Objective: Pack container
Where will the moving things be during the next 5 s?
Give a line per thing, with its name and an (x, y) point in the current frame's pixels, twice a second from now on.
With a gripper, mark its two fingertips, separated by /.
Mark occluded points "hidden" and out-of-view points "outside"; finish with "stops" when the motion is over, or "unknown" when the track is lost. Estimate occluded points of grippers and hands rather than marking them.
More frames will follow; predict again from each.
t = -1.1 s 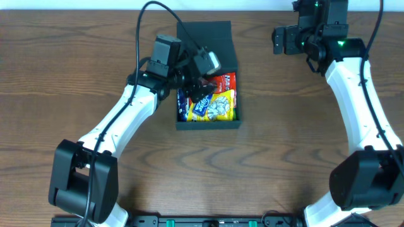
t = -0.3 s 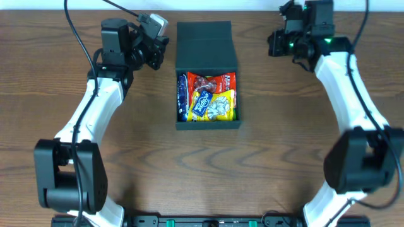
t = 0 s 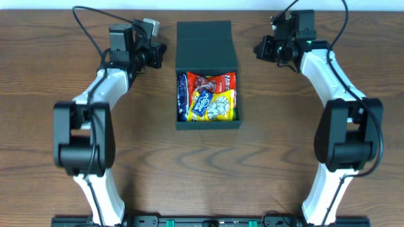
dark green box with hinged lid: (207, 76) (207, 76) (205, 74) (205, 66) (205, 85) (206, 96) stops
left gripper: (161, 60)/(165, 49) (169, 50)/(169, 47) (174, 52)/(174, 50) (175, 42)/(175, 39) (176, 44)/(176, 42) (172, 57)/(172, 55) (166, 76)/(166, 73) (159, 127)/(159, 124) (153, 186)/(152, 183) (146, 221)/(140, 217) (144, 225)/(136, 221)
right gripper: (255, 52)/(255, 49) (238, 61)/(238, 58) (233, 53)/(233, 50) (232, 50)/(232, 47) (232, 55)/(232, 53) (239, 56)/(239, 54) (251, 52)/(251, 50) (255, 96)/(256, 94) (258, 152)/(259, 150) (251, 183)/(268, 167) (249, 185)/(272, 165)

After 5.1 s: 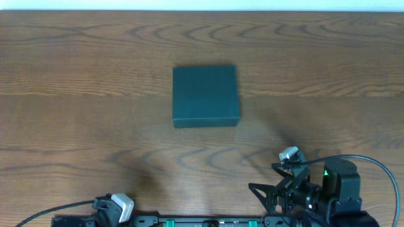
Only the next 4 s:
left gripper: (144, 225)/(136, 221) (146, 173)/(110, 161) (142, 164)/(105, 157) (138, 154)/(100, 153) (135, 148)/(96, 150) stops
right gripper: (249, 185)/(272, 165) (249, 185)/(272, 165) (249, 185)/(272, 165) (249, 185)/(272, 165) (249, 185)/(272, 165) (251, 176)/(278, 159) (257, 164)/(287, 151) stops

